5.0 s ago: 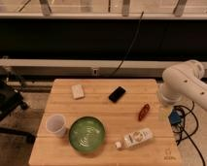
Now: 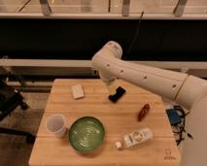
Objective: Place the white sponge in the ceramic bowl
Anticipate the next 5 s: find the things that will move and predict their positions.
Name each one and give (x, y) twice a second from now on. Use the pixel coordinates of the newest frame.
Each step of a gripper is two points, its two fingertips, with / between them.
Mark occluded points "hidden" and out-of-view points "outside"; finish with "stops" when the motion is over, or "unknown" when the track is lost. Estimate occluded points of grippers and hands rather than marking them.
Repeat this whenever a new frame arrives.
robot's right gripper: (112, 94)/(102, 76) (108, 92)/(97, 75) (104, 92)/(93, 76) (103, 92)/(90, 76) (100, 93)/(87, 79) (98, 94)/(86, 81) (98, 96)/(85, 83) (97, 97)/(84, 86) (95, 97)/(81, 87) (94, 97)/(80, 88) (93, 97)/(78, 89)

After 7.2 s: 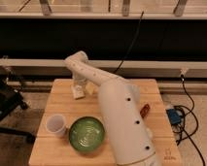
white sponge: (78, 92) (78, 92) (78, 92) (78, 92) (78, 92) (77, 92) (77, 92) (76, 92) (76, 92) (77, 95) (80, 98)
robot's right gripper: (91, 96)/(75, 89) (87, 95)/(71, 90) (85, 94)/(68, 91) (86, 93)/(69, 90) (86, 93)/(69, 91) (82, 94)/(75, 93) (79, 94)/(78, 94) (80, 94)/(79, 93) (80, 94)/(78, 94) (79, 95)/(78, 95) (82, 99)/(80, 98)

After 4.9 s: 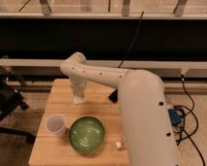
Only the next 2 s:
white sponge: (79, 97) (84, 103) (89, 111) (89, 118) (92, 125)
robot's right gripper: (81, 98)/(80, 98) (86, 102)/(85, 102) (91, 110)/(89, 110) (91, 116)/(90, 116) (94, 123)/(92, 123)

